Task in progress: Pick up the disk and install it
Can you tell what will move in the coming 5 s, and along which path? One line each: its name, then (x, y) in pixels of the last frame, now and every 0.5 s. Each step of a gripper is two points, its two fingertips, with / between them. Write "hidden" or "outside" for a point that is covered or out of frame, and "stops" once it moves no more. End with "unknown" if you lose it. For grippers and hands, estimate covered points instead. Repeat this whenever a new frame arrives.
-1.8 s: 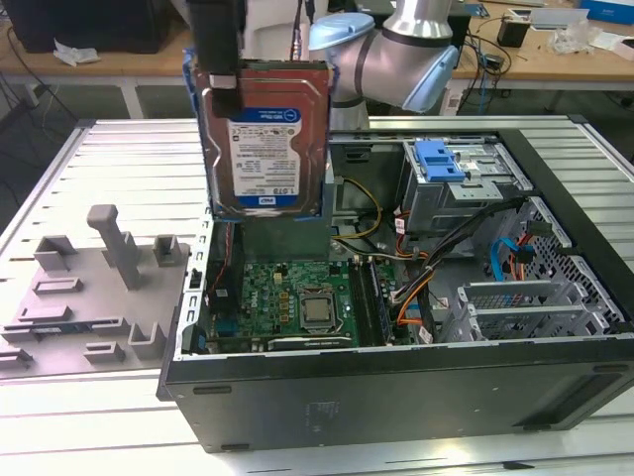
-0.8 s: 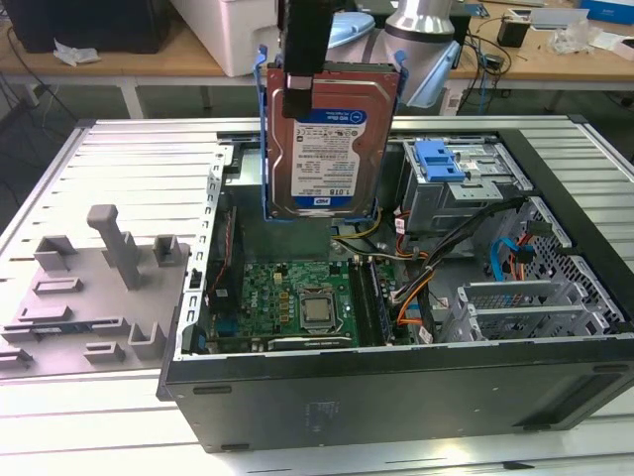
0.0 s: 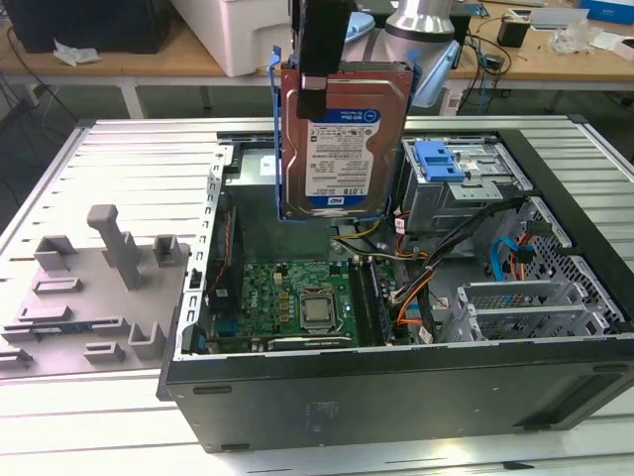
hard disk in blue caddy: (342, 143) (348, 143) (354, 145) (362, 150) (372, 155) (387, 161) (403, 168) (419, 175) (433, 184) stops
gripper: (308, 102)/(311, 117) (314, 102)/(317, 117) (318, 105)/(322, 120) (326, 109)/(330, 125) (335, 113)/(340, 130) (346, 117)/(352, 135) (369, 126)/(376, 145) (384, 133)/(392, 154) (396, 140)/(405, 161) stops

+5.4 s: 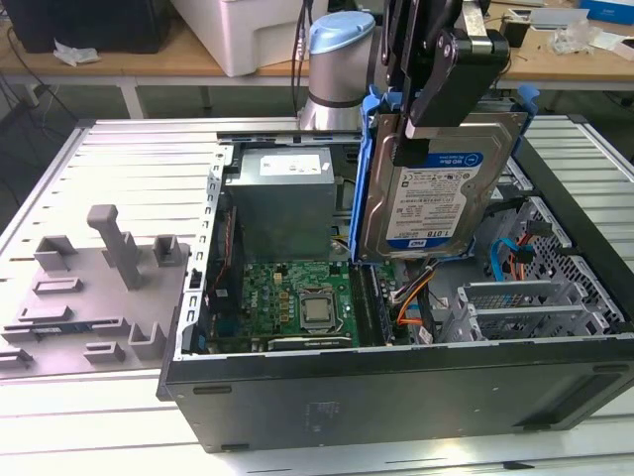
hard disk in blue caddy: (437, 184) (438, 184) (438, 184) (439, 185) (447, 185) (454, 188) (462, 193) (469, 198) (479, 201) (494, 202) (509, 203)
gripper: (397, 140)/(407, 162) (398, 140)/(408, 162) (398, 140)/(408, 162) (398, 140)/(408, 162) (405, 140)/(415, 162) (415, 143)/(425, 165) (421, 148)/(433, 171) (430, 152)/(442, 176) (446, 155)/(459, 179) (458, 158)/(472, 182) (472, 158)/(487, 183)

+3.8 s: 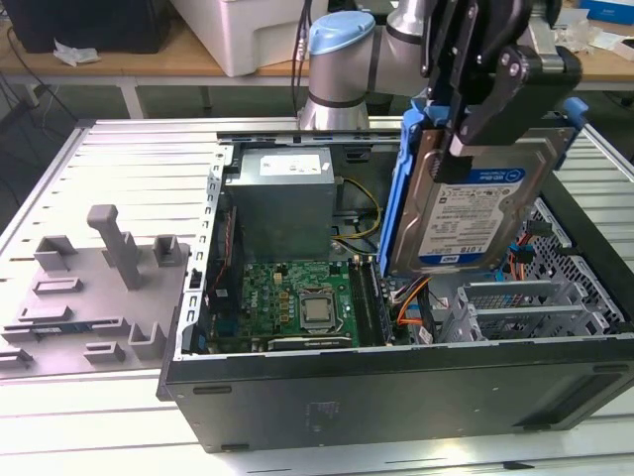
hard disk in blue caddy: (474, 200) (488, 201) (503, 203) (517, 204) (532, 205) (543, 206) (552, 207) (561, 208) (565, 210) (569, 211) (570, 213)
gripper: (437, 154)/(450, 177) (454, 157)/(467, 181) (466, 158)/(481, 182) (484, 159)/(500, 183) (501, 159)/(518, 183) (515, 159)/(534, 183) (524, 159)/(543, 183) (532, 162)/(551, 186) (537, 165)/(556, 189) (542, 166)/(562, 190) (544, 168)/(563, 192)

